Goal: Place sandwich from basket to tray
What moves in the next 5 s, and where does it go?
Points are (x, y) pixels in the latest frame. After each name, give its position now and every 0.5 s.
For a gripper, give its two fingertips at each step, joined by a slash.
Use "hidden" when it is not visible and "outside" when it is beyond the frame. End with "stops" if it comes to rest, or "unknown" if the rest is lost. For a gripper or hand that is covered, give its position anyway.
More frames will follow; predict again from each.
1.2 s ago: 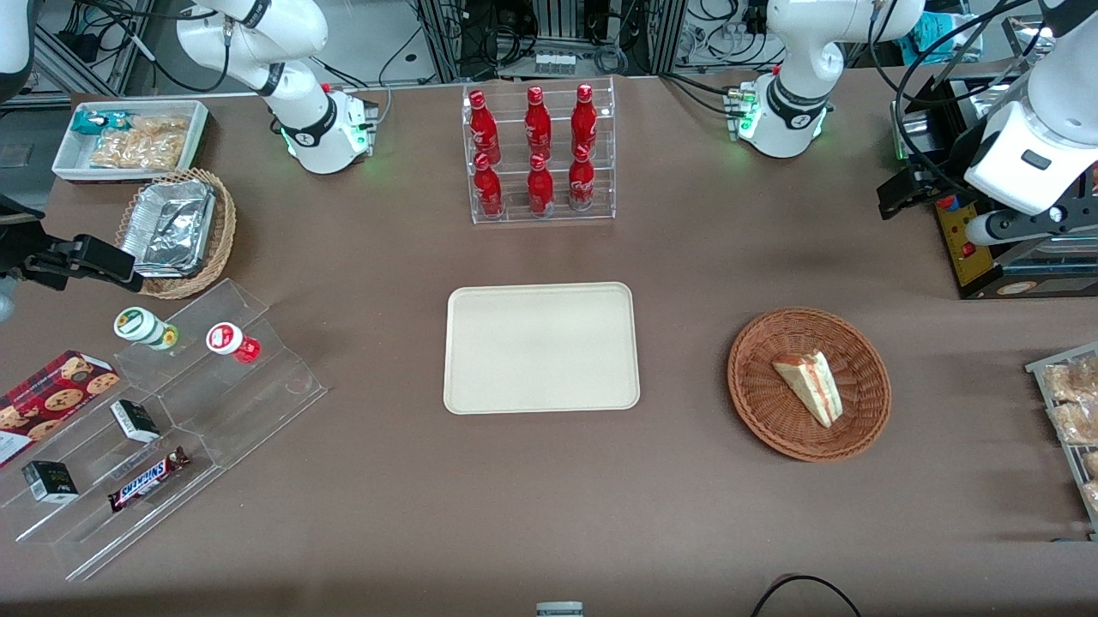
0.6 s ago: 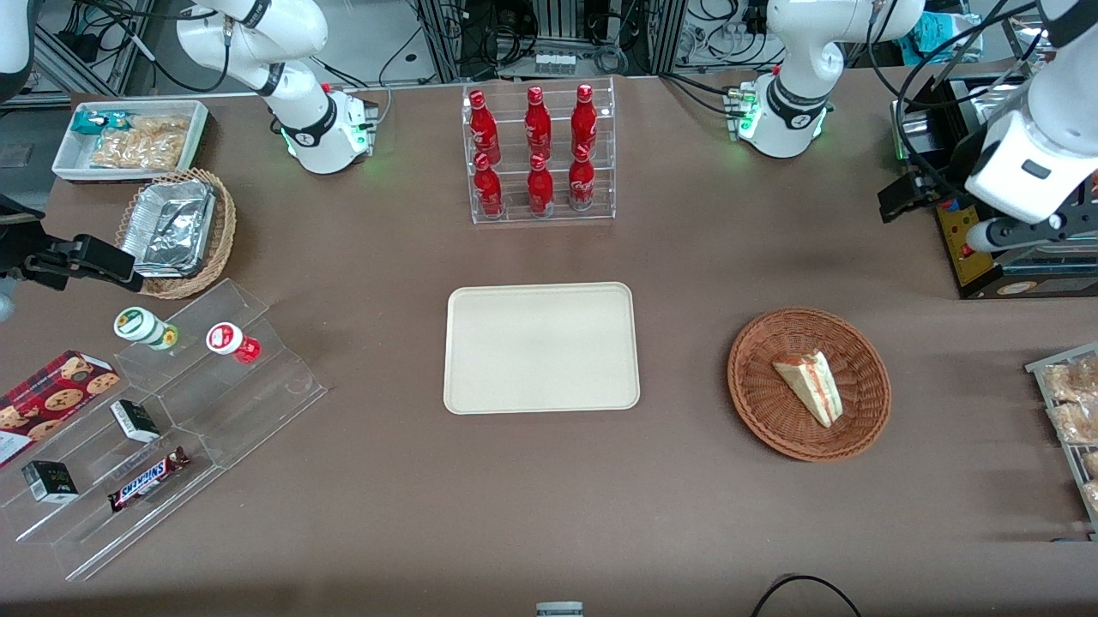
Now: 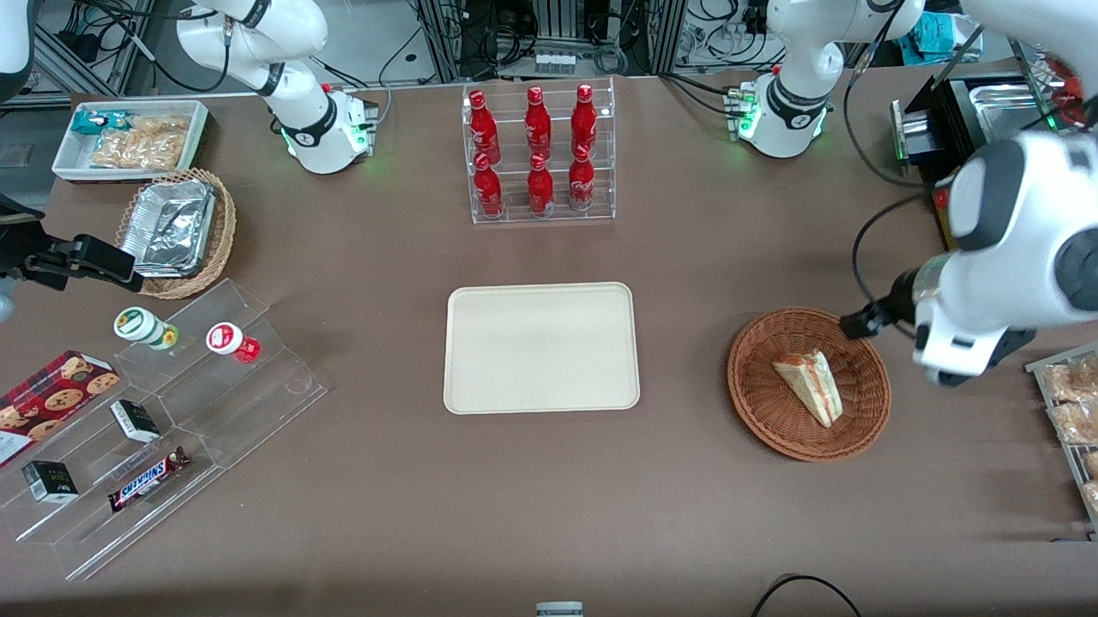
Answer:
wrapped triangular sandwich: (810, 384) (810, 384) (810, 384) (808, 383) (746, 378) (619, 362) (548, 346) (534, 342) stops
gripper: (846, 322)/(896, 291) (814, 379)/(853, 346) (799, 383)/(833, 352) (809, 377)/(820, 365) (742, 360)/(753, 352) (606, 336)/(618, 333) (540, 328)/(551, 328) (526, 325)/(549, 326) (533, 331)/(584, 329) (685, 332)/(743, 331) (794, 253)/(860, 245)

